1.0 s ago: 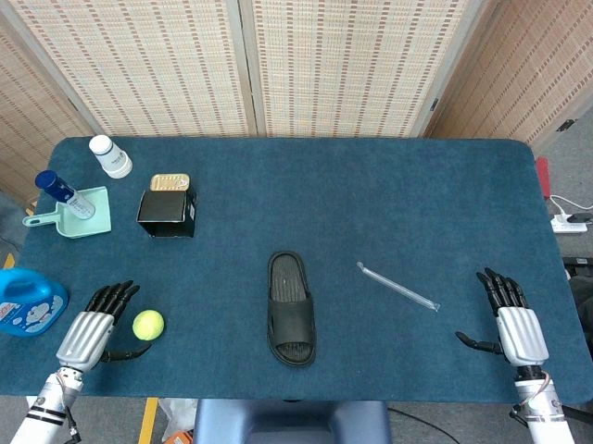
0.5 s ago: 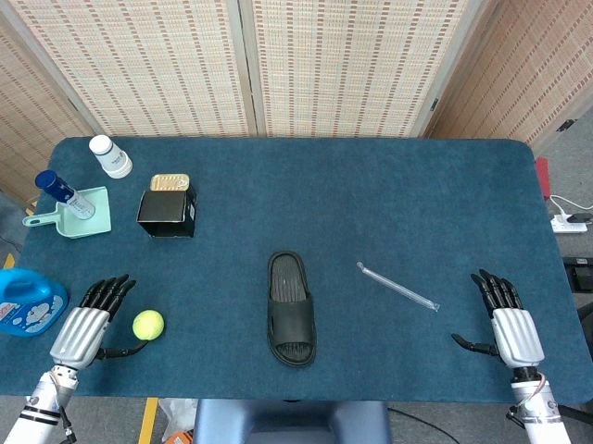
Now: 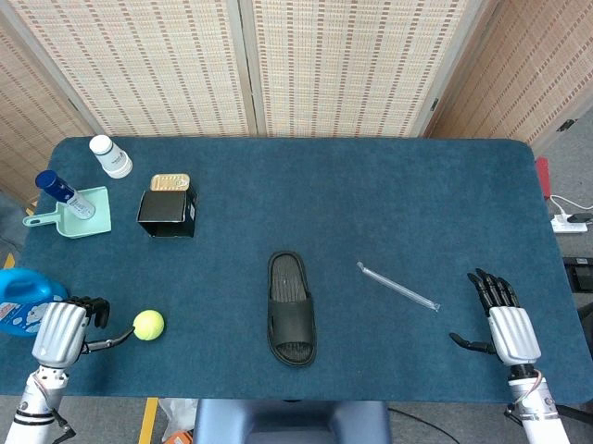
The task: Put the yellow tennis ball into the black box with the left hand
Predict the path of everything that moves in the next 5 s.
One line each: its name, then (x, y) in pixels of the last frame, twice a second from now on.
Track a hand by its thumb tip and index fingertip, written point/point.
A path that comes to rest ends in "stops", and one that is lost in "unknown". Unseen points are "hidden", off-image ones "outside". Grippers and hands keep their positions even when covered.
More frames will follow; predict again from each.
yellow tennis ball: (148, 325) (148, 325) (148, 325) (148, 325) (149, 323) (154, 314) (157, 301) (160, 277) (163, 248) hidden (166, 221)
left robot hand: (134, 327)/(103, 326) (102, 366)/(104, 359) (142, 387)/(145, 379) (149, 370)/(149, 364) (162, 357)/(162, 351) (164, 341)/(162, 337) (172, 328)/(170, 323) (177, 301)/(175, 295) (184, 277)/(181, 271) (192, 260)/(184, 238) (196, 262)/(186, 228)

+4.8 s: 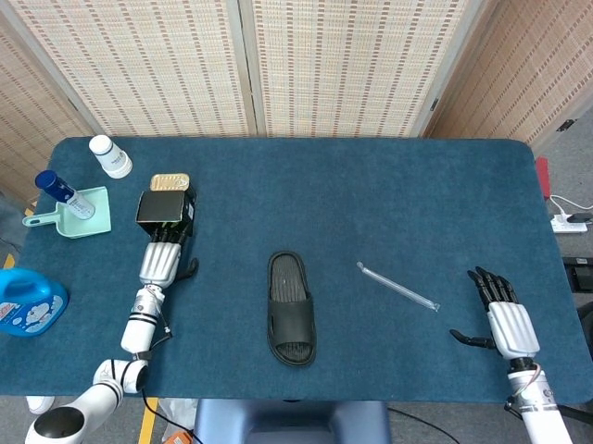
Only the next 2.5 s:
left robot hand: (196, 259)/(185, 225) (197, 266)/(188, 232) (195, 270)/(187, 235) (194, 272)/(189, 239) (188, 280)/(184, 248) (137, 318)/(131, 287)

